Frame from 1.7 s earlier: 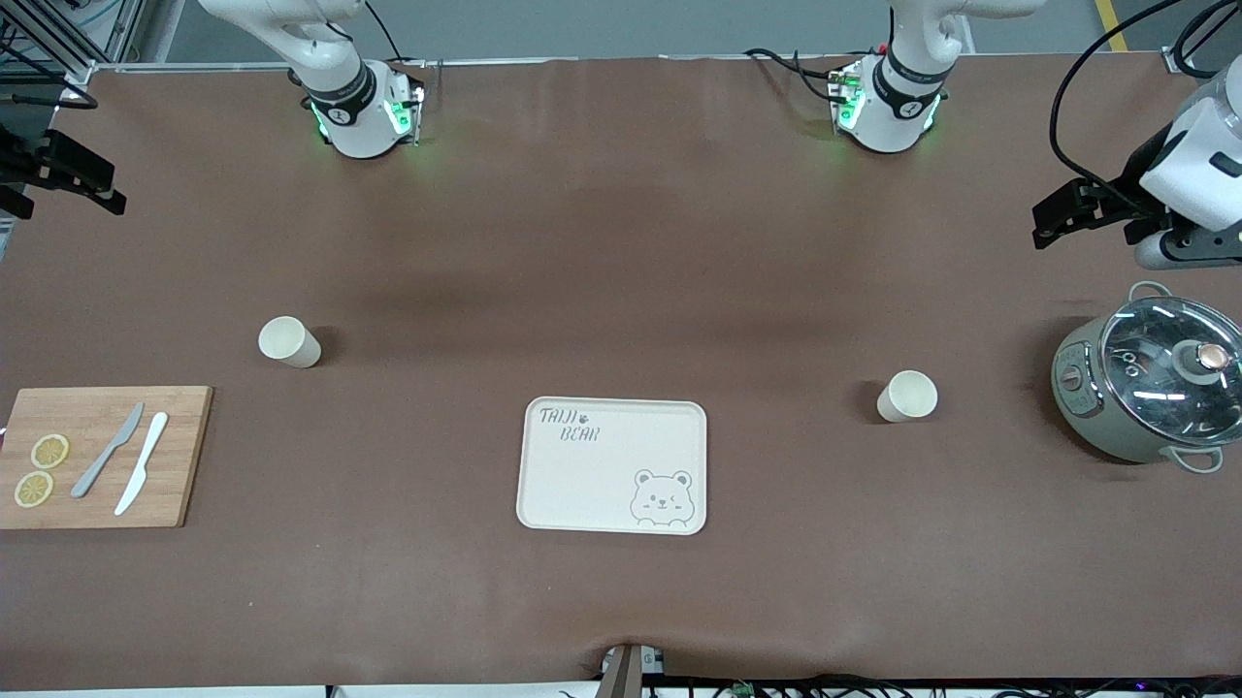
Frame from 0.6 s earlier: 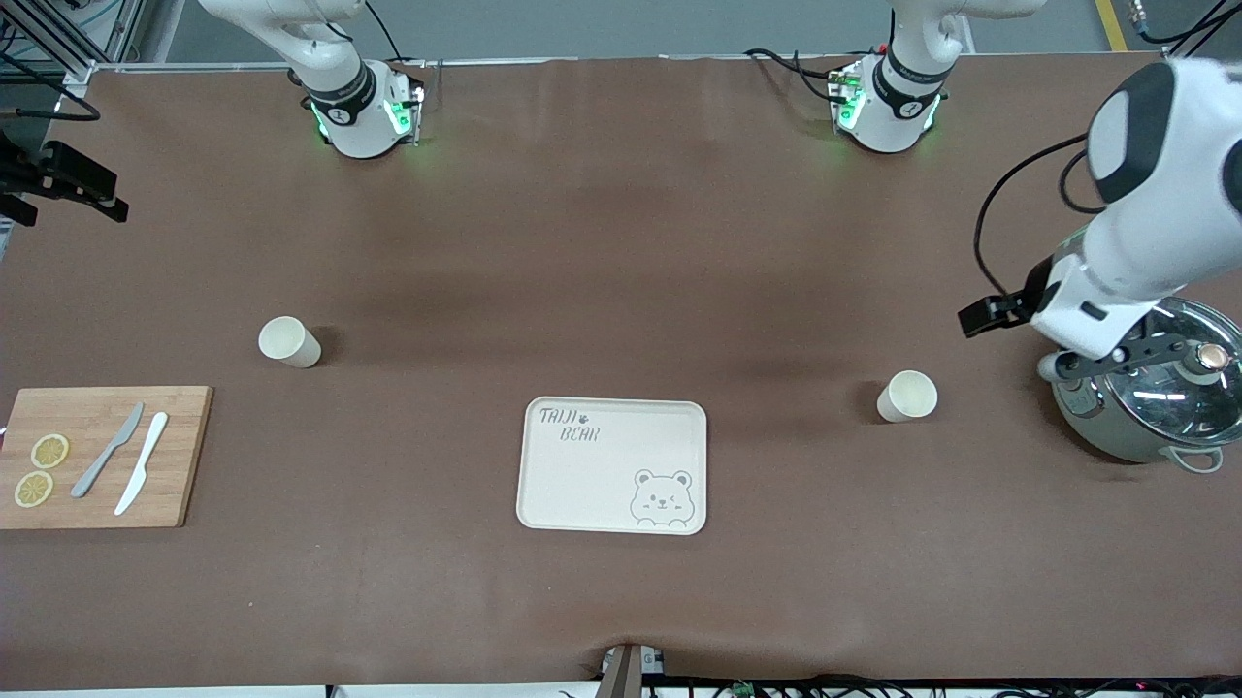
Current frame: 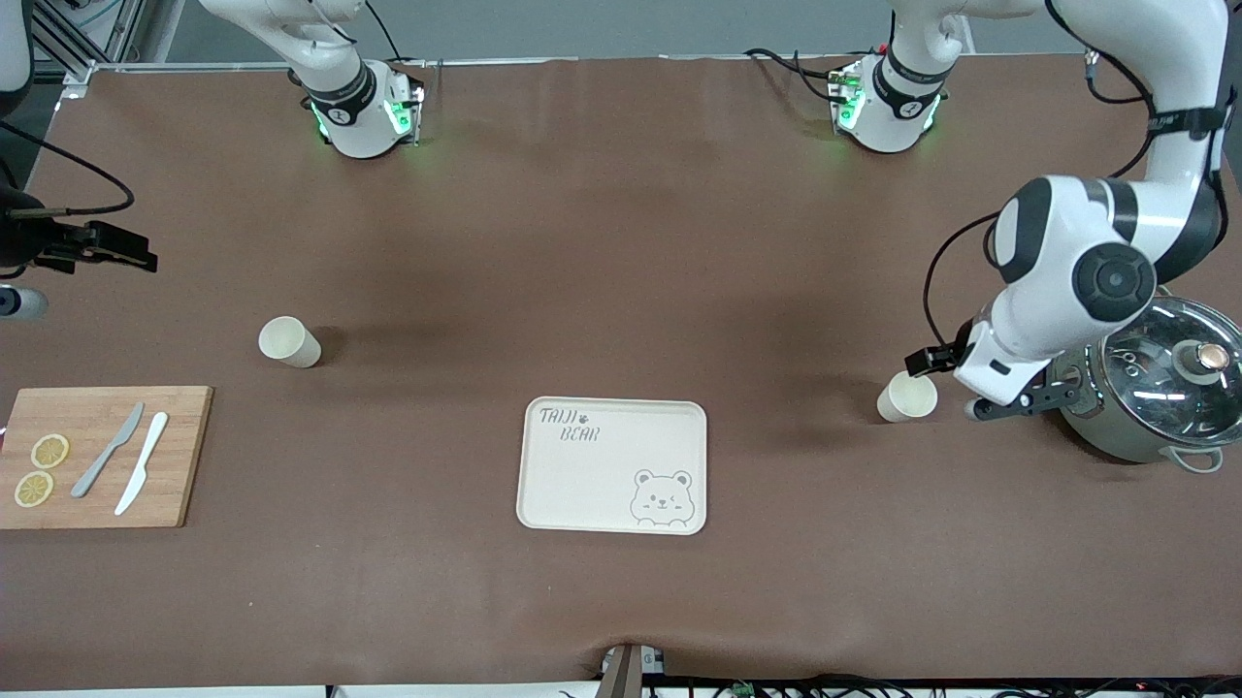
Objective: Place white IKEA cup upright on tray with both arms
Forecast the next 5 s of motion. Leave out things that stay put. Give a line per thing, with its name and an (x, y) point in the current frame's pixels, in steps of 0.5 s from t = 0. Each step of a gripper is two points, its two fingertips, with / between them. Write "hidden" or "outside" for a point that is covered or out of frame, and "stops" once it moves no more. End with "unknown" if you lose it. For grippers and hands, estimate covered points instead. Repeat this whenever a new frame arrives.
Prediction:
white cup: (289, 341) (289, 341) (289, 341) (289, 342) (289, 343) (285, 346) (282, 369) (346, 398) (431, 421) (507, 434) (551, 436)
white cup: (906, 396) (904, 396) (902, 396) (893, 393) (858, 382) (797, 377) (723, 392) (676, 421) (682, 439) stops
robot's left gripper: (918, 371)/(976, 360) (915, 392)/(962, 380) (911, 389)/(934, 382) (916, 392)/(918, 392) (882, 372)/(885, 372) (817, 369)/(820, 368) (735, 385)/(737, 383) (683, 406)/(685, 404) (692, 424)/(693, 422) (683, 427)/(684, 425) (674, 439)/(685, 419)
robot's right gripper: (76, 266)/(152, 264) (110, 297)/(179, 297) (182, 333)/(240, 333) (226, 337)/(269, 339) (263, 348)/(268, 348) (263, 340)/(265, 340) (250, 368)/(252, 368) (322, 392)/(324, 392) (413, 411)/(415, 412) (497, 424)/(498, 425) (541, 425)/(543, 426)

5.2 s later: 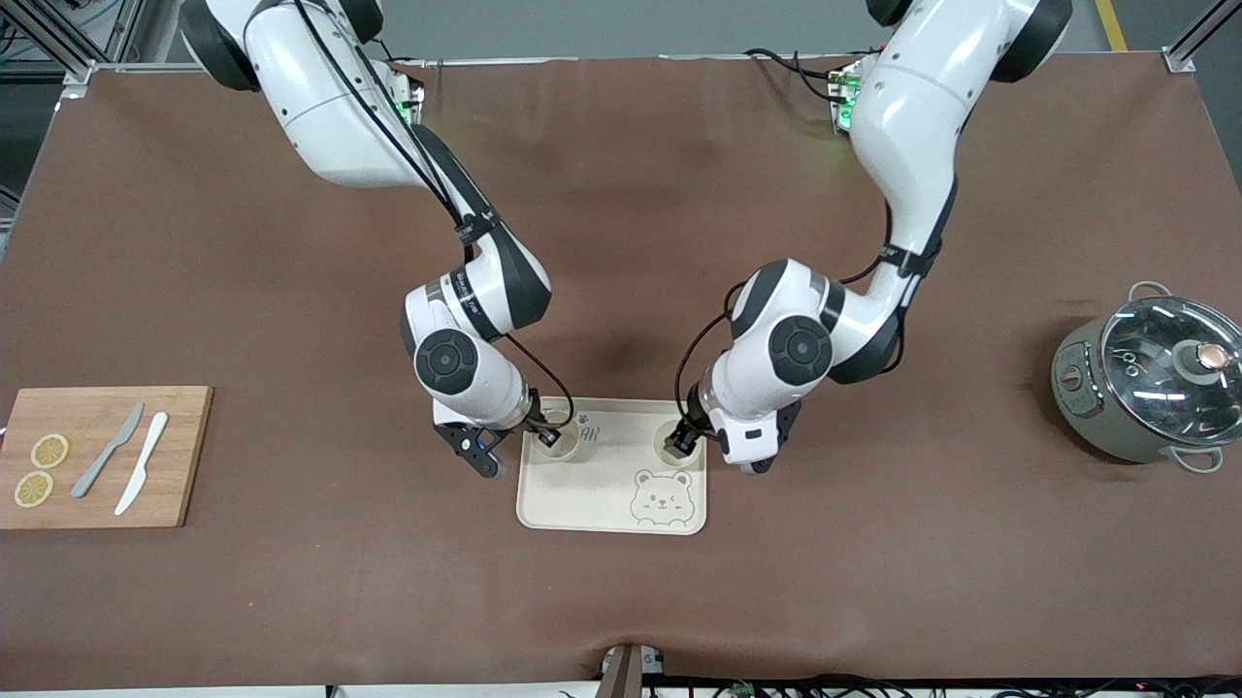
robot's left gripper: (671, 442)/(691, 409) (733, 424)/(777, 385) (823, 392)/(878, 354) (923, 348)/(995, 324) (953, 293)/(1033, 278) (1004, 261)/(1088, 254) (1006, 245)/(1090, 241) stops
robot's right gripper: (539, 423)/(545, 428) (520, 404)/(555, 434) (406, 387)/(453, 429) (224, 339)/(285, 364) (106, 278)/(177, 284) (37, 212)/(118, 211) stops

